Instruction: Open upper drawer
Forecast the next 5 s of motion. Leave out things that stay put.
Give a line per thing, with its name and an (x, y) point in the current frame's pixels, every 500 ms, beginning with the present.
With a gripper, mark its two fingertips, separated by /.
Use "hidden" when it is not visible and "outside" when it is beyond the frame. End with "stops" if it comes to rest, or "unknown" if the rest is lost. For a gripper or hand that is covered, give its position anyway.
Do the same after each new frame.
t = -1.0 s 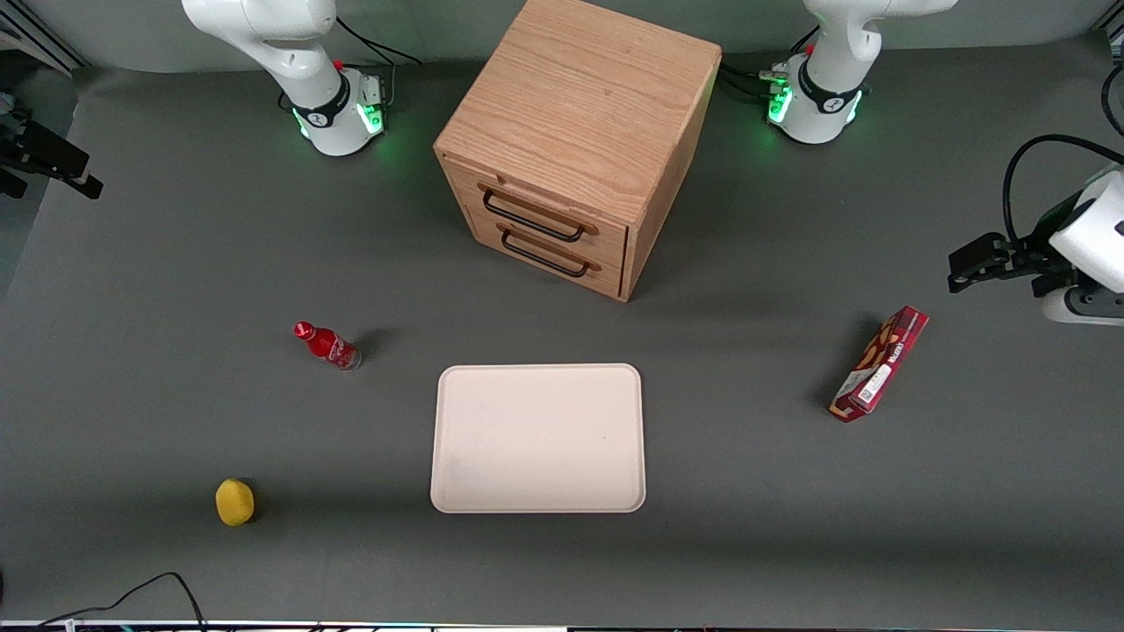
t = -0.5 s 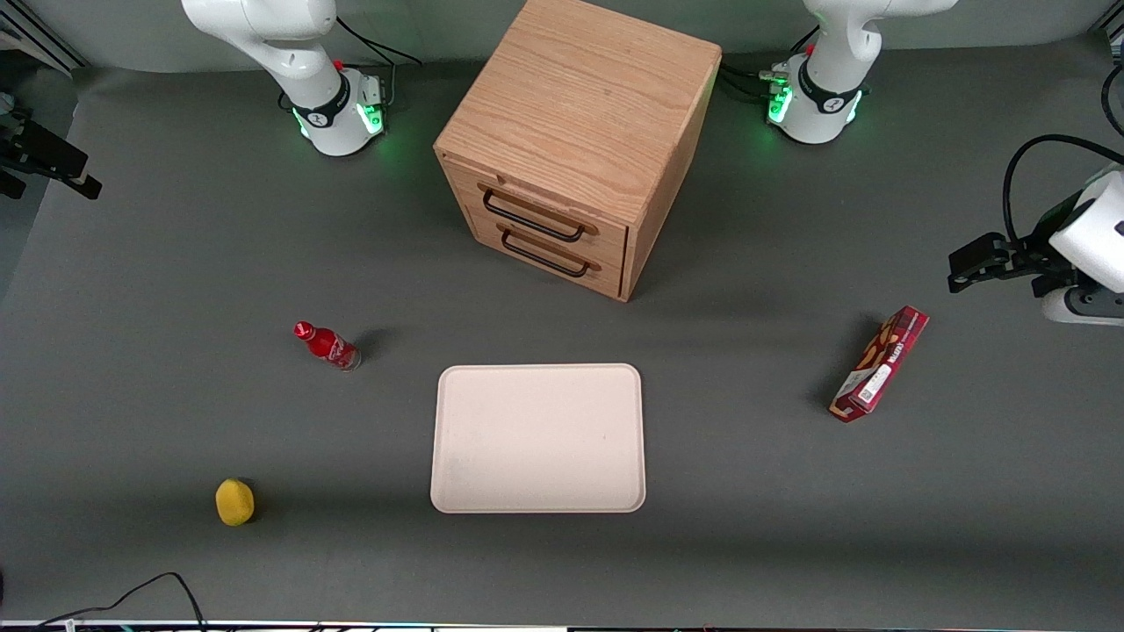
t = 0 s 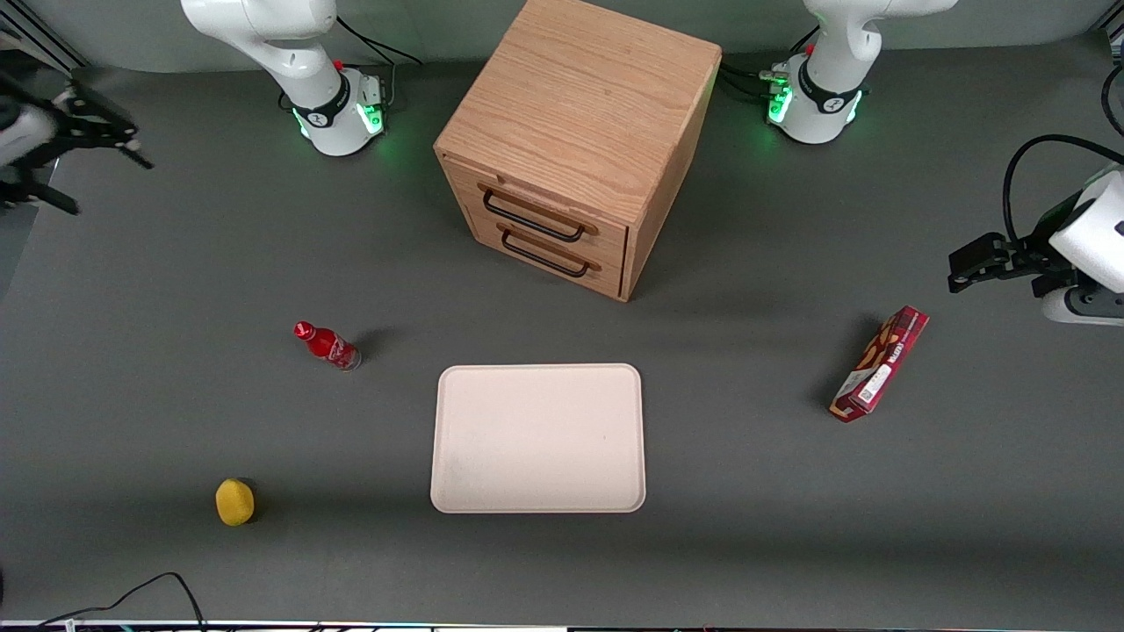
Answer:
upper wooden drawer: (565, 163) (565, 163) (565, 163) (565, 163) (565, 163) (565, 163) (565, 163) (565, 163) (564, 168) (545, 202) (524, 240)
gripper: (77, 207)/(145, 167) (293, 223)/(335, 168) (422, 261)/(465, 221) (477, 227)/(519, 190) (474, 239)/(516, 203) (475, 246)/(516, 209) (478, 251)/(519, 214) (484, 253)/(524, 215) (491, 262)/(529, 225) (466, 305)/(507, 269) (439, 351)/(481, 315)

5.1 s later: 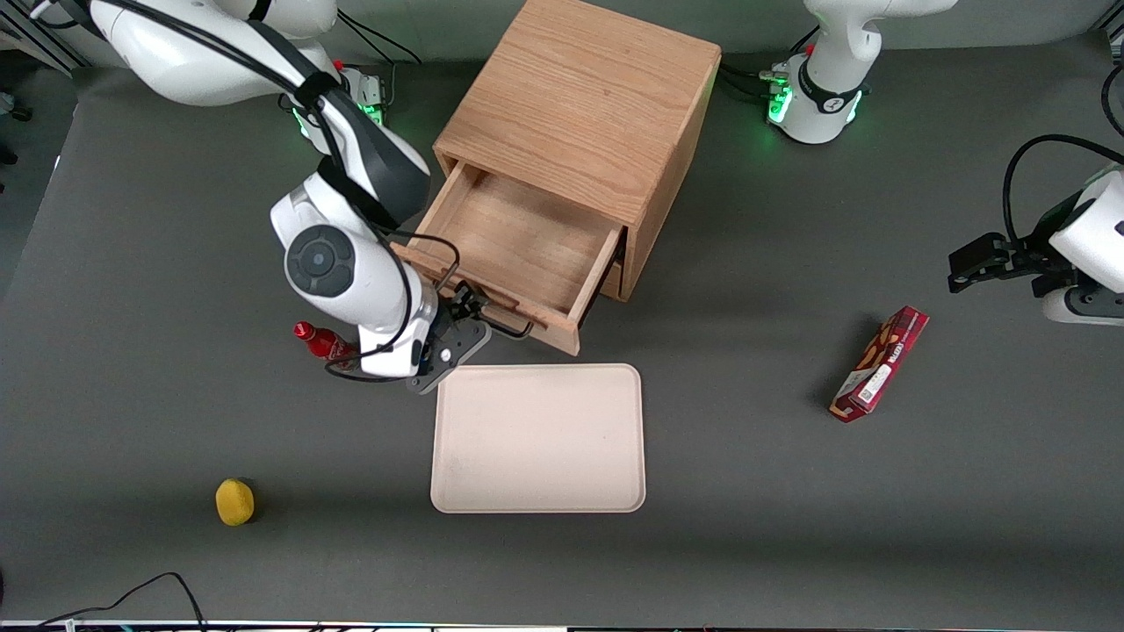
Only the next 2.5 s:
gripper: (436, 355)/(479, 318) (423, 378)/(465, 342) (411, 370)/(455, 333) (399, 329)/(445, 289) (260, 241)/(330, 221) (40, 212)/(112, 217)

